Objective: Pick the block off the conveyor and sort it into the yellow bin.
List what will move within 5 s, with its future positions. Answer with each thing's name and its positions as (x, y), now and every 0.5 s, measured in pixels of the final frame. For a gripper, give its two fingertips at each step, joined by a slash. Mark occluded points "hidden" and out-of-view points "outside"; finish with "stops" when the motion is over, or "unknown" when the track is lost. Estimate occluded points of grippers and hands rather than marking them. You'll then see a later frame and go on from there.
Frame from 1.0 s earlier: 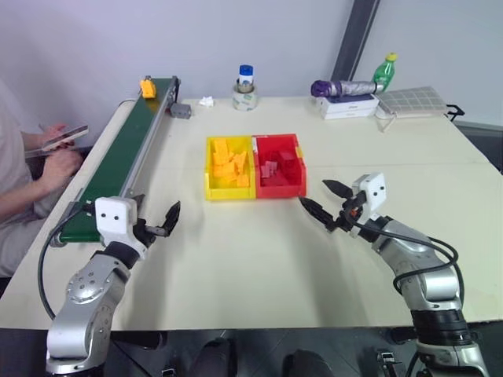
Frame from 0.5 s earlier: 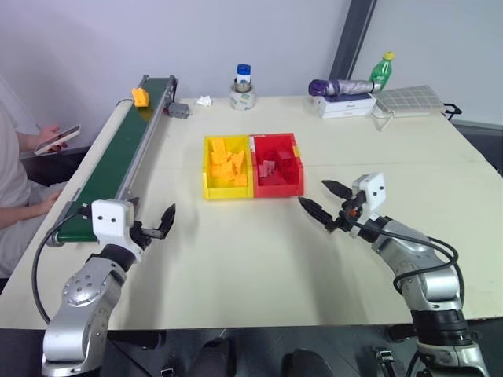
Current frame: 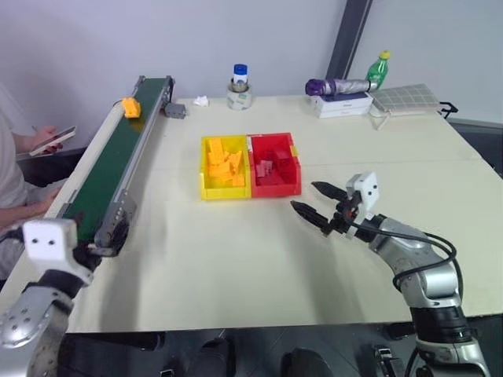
yellow toy block: (131, 108) (125, 118) (121, 129) (113, 144) (103, 160) (94, 178) (81, 198) (77, 196) (176, 160) (214, 158) (223, 165)
left gripper: (83, 212)/(126, 219) (32, 244)/(79, 242) (38, 236)/(83, 235) (49, 227)/(93, 226) (61, 221)/(101, 223) (61, 214)/(100, 214) (54, 210)/(94, 208) (63, 198)/(93, 196) (167, 160)/(188, 160) (199, 146)/(221, 150) (196, 134)/(224, 144)
right gripper: (290, 201)/(311, 183) (272, 214)/(288, 189) (266, 223)/(278, 193) (274, 216)/(289, 186) (293, 210)/(311, 183) (295, 209)/(313, 183) (291, 212)/(310, 186) (291, 214)/(309, 188) (291, 208)/(312, 182) (293, 207)/(316, 182) (296, 207)/(319, 184)

